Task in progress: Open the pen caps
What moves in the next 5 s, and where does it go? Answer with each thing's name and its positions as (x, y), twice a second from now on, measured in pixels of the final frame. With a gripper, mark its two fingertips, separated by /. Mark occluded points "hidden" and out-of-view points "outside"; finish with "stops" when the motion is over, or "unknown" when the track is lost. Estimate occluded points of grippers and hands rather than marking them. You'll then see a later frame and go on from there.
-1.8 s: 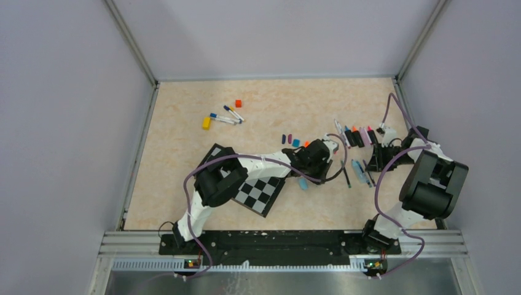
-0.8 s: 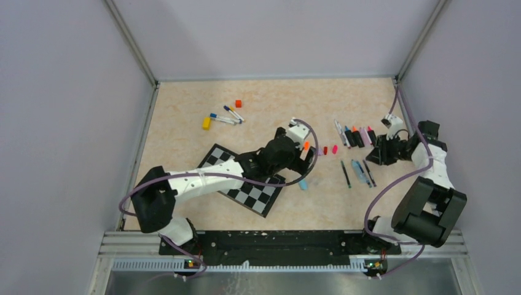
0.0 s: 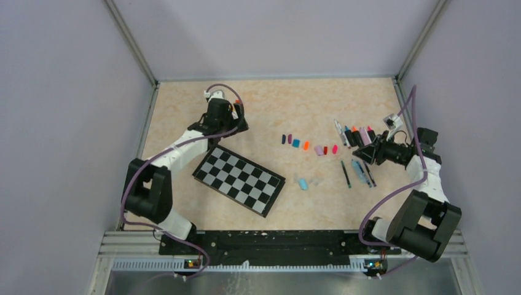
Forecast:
robot's left gripper: (227, 131)/(246, 125) (225, 127)/(236, 119) (224, 121)/(226, 120) stops

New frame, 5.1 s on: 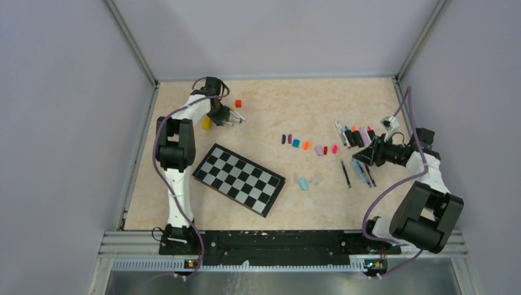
white marker with grey tip: (222, 121) (220, 123) (217, 123) (216, 124) (215, 126) (216, 129) (229, 126) (268, 127) (298, 132) (309, 134) (311, 136)
grey pen cap: hidden hidden hidden hidden hidden hidden (227, 115) (269, 113) (300, 117) (310, 119) (311, 122)
robot's left gripper: (223, 124)/(227, 121) (221, 127)/(224, 124) (219, 129)/(221, 127) (218, 130)/(219, 129) (216, 133)/(216, 133) (217, 135)/(217, 135) (227, 132)/(228, 132) (267, 131)/(267, 131) (301, 140)/(301, 140) (310, 141)/(311, 141) (313, 142)/(313, 142)
robot's right gripper: (353, 155)/(357, 154) (354, 154)/(357, 152) (354, 154)/(357, 152) (354, 154)/(357, 152) (354, 154)/(357, 152) (354, 154)/(357, 152) (353, 154)/(357, 152) (334, 160)/(336, 156) (321, 136)/(324, 131) (310, 133)/(313, 130) (308, 133)/(310, 132)

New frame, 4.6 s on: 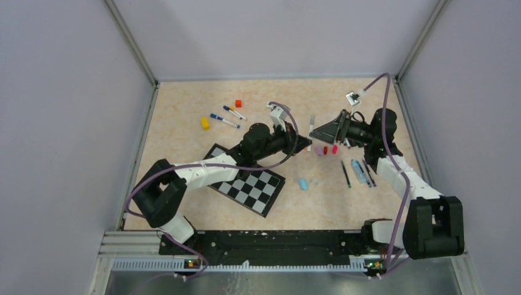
white marker with grey tip: (311, 134) (311, 137) (311, 141) (311, 148) (311, 155) (315, 159) (325, 162) (371, 161) (381, 169) (377, 172) (376, 173)
grey pen cap: (312, 119) (311, 123) (311, 127) (310, 133) (310, 140) (299, 133) (270, 103) (290, 158) (298, 176) (296, 177) (301, 183)
robot's left gripper: (311, 141)/(311, 141) (313, 142)/(314, 143) (298, 137)/(311, 146) (305, 138)/(312, 146) (314, 143)/(314, 143) (300, 128)/(300, 128) (267, 90)/(267, 90) (291, 157)/(291, 157) (299, 176)/(299, 176) (297, 176)/(297, 176) (306, 180)/(306, 180)
robot's right gripper: (310, 133)/(312, 131) (308, 133)/(309, 133) (307, 141)/(307, 141) (307, 155)/(307, 155) (306, 156)/(306, 156) (306, 157)/(306, 157) (316, 163)/(317, 162) (369, 155)/(369, 155) (379, 168)/(379, 168) (373, 169)/(377, 168) (372, 156)/(376, 154)

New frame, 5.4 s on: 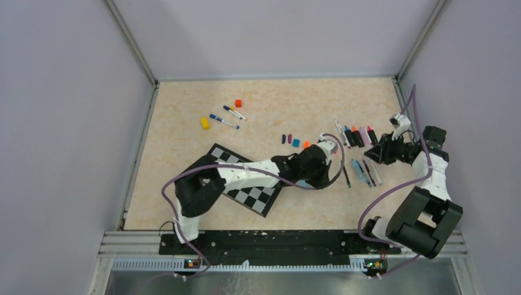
robot's left gripper: (328, 182)/(328, 182) (327, 183)/(328, 184) (326, 183)/(331, 185) (316, 164)/(325, 169) (275, 136)/(296, 146) (232, 128)/(253, 123) (226, 124)/(244, 115) (219, 126)/(226, 120) (222, 123)/(229, 118) (224, 124)/(228, 121) (224, 125)/(227, 123)

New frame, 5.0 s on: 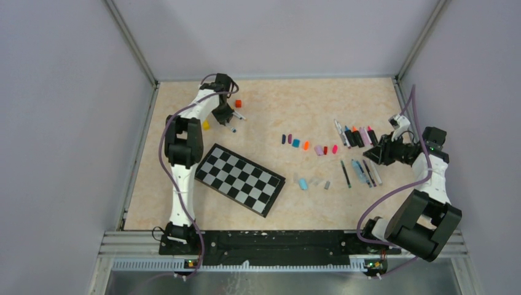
white marker with blue end: (225, 123) (224, 125) (245, 128) (266, 132) (291, 137) (306, 138) (310, 139) (309, 148) (309, 152) stops
blue pen cap: hidden hidden hidden (273, 114) (288, 117) (305, 120) (312, 118) (308, 128) (308, 133) (308, 137) (308, 131)
robot's left gripper: (224, 125)/(227, 123) (225, 126)/(225, 126) (222, 123)/(222, 123) (257, 129)/(257, 129) (292, 138)/(292, 138) (308, 141)/(308, 141) (311, 140)/(311, 140) (299, 134)/(309, 141) (290, 129)/(294, 136) (306, 133)/(309, 137) (313, 137)/(313, 137)
robot's right gripper: (364, 153)/(368, 151) (364, 153)/(368, 151) (357, 159)/(360, 156) (328, 162)/(329, 152) (305, 157)/(307, 148) (303, 157)/(303, 148) (302, 151)/(302, 150) (302, 160)/(302, 159) (303, 167)/(303, 166) stops

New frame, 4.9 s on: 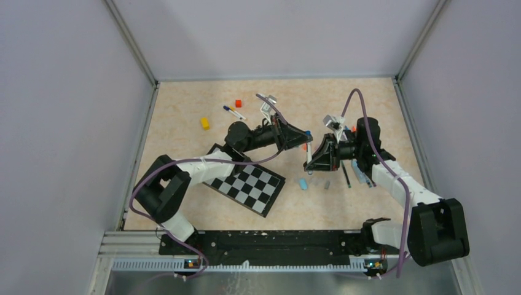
white marker with blue end: (309, 155) (309, 155) (320, 161) (366, 157) (378, 163) (384, 167) (383, 168) (381, 170) stops
blue pen cap: (309, 136) (302, 101) (270, 78) (270, 139) (271, 153) (272, 161) (272, 162) (278, 165) (294, 171) (310, 178) hidden
robot's left gripper: (312, 136)/(312, 137) (305, 101)/(305, 101) (273, 80)/(273, 80) (275, 147)/(275, 147) (276, 159)/(276, 159) (275, 163)/(275, 163) (275, 163)/(275, 163) (276, 163)/(276, 163) (288, 169)/(288, 169) (310, 179)/(310, 179) (333, 182)/(333, 182)
robot's right gripper: (303, 167)/(303, 166) (303, 168)/(303, 167) (312, 168)/(312, 167) (362, 154)/(363, 153) (382, 171)/(384, 171) (385, 176)/(387, 176) (383, 177)/(387, 176) (383, 173)/(389, 172) (380, 171)/(386, 169) (374, 157)/(380, 155) (360, 150)/(365, 149)

